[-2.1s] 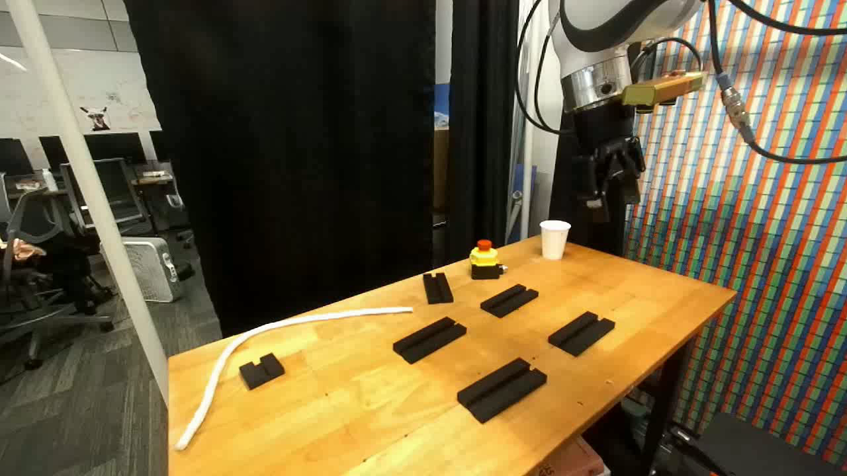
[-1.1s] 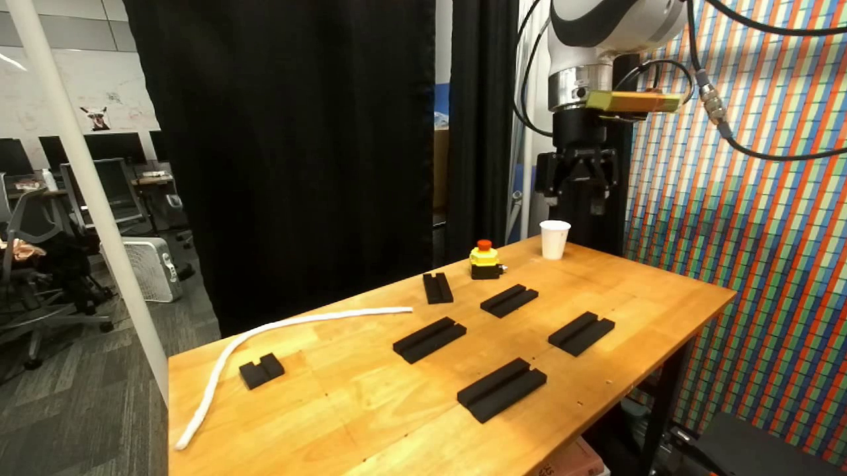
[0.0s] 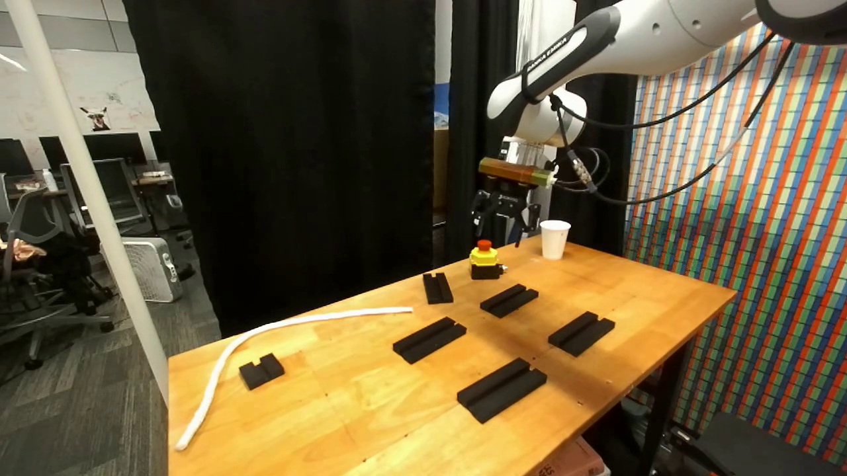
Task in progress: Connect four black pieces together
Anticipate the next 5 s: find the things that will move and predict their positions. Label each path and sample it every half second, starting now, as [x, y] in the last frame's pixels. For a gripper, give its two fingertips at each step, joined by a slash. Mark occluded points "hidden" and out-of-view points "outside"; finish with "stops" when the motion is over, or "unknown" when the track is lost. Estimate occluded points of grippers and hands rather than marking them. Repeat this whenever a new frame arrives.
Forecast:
black grooved track piece: [508, 300] [508, 300] [508, 300] [508, 300] [508, 300] [508, 300] [508, 300] [508, 300] [510, 300] [499, 295] [461, 272]
gripper: [518, 247]/[482, 238] [521, 270]/[492, 257] [525, 289]/[506, 272] [510, 293]/[495, 276] [512, 299]/[491, 284] [516, 303]/[491, 290] [522, 304]/[495, 292] [523, 308]/[495, 296] [519, 309]/[498, 300] [509, 303]/[489, 293] [472, 280]/[455, 268]

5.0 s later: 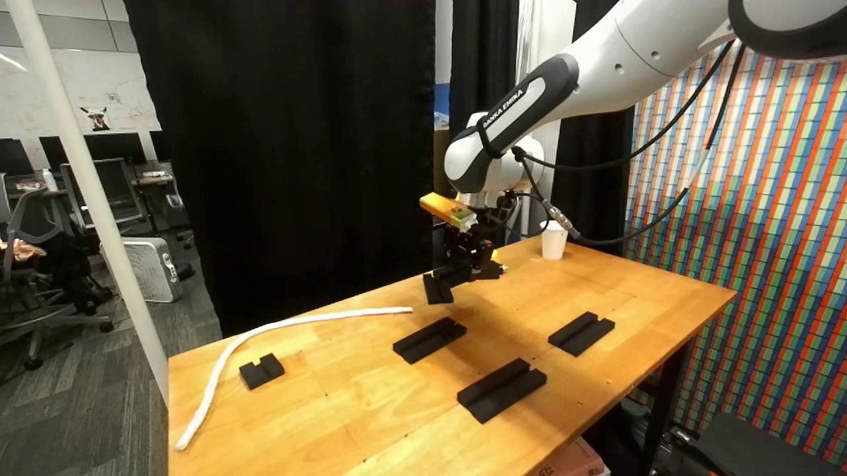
black grooved track piece: [461, 272] [409, 285] [364, 305] [328, 329] [319, 339] [329, 347] [343, 355] [368, 355] [397, 352] [425, 349] [422, 348]
black grooved track piece: [429, 340] [429, 340] [429, 340] [429, 340] [429, 340] [429, 340] [429, 340] [442, 335] [461, 329] [478, 323] [478, 323]
gripper: [472, 280]/[455, 268] [420, 292]/[401, 278] [372, 315]/[352, 301] [335, 338]/[315, 322] [320, 351]/[304, 333] [321, 360]/[308, 342] [335, 371]/[324, 351] [378, 368]/[365, 350] [417, 367]/[401, 350] [434, 360]/[413, 345] [429, 361]/[407, 345]

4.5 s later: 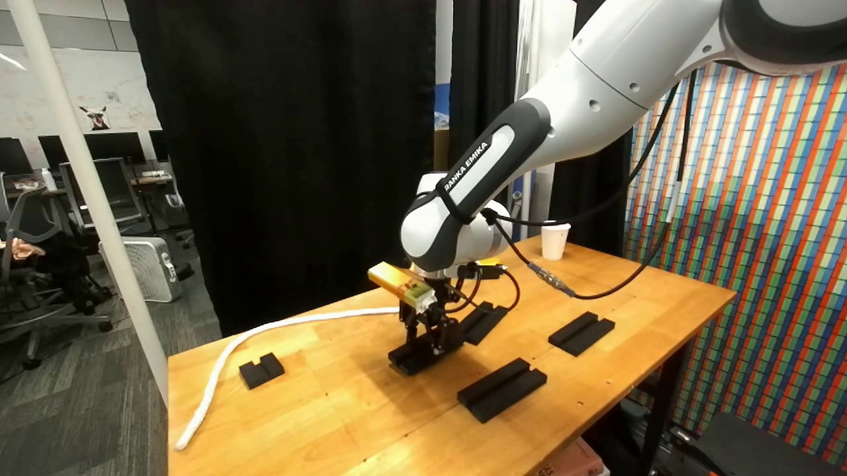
gripper: [433, 361]/[412, 345] [430, 361]/[408, 345] [426, 358]/[406, 342] [437, 354]/[410, 333] [462, 323]/[430, 305] [499, 322]/[463, 308] [509, 330]/[473, 319] [501, 314]/[466, 302] [496, 325]/[462, 313] [493, 326]/[460, 315] [488, 325]/[464, 316]

